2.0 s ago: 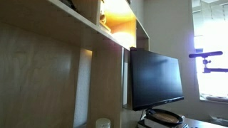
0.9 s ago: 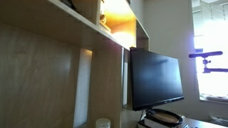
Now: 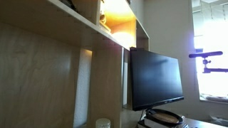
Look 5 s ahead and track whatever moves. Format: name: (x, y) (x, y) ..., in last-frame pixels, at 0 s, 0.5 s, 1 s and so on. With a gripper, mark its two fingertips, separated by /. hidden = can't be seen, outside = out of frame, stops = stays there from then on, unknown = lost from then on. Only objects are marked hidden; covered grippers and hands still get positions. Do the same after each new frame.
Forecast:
gripper: outside (223, 39)/outside (226, 54)/(225, 50) (226, 59)/(222, 57) (226, 60)/(222, 57) outside/(223, 72) (225, 80)/(219, 85) (226, 86)/(227, 91) (220, 86)/(224, 93) (215, 88)/(218, 95) (215, 89)/(218, 96)

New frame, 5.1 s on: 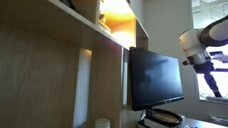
gripper: (215, 90)/(219, 97) (217, 100)/(221, 109) (205, 108)/(211, 118) (206, 112)/(218, 123) (205, 114)/(222, 124) (195, 115)/(210, 127) (192, 116)/outside (192, 116)/(206, 127) (194, 122)/outside (191, 127)/outside outside

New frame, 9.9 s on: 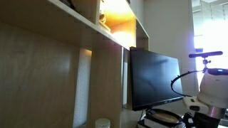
gripper: outside outside (191, 127)/outside (186, 122)/outside outside outside outside outside outside outside (183, 114)/(183, 114)

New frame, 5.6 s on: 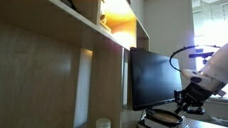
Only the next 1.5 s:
gripper: (176, 112)/(176, 112) (187, 115)/(187, 115) (186, 114)/(192, 119) (186, 114)/(192, 119)

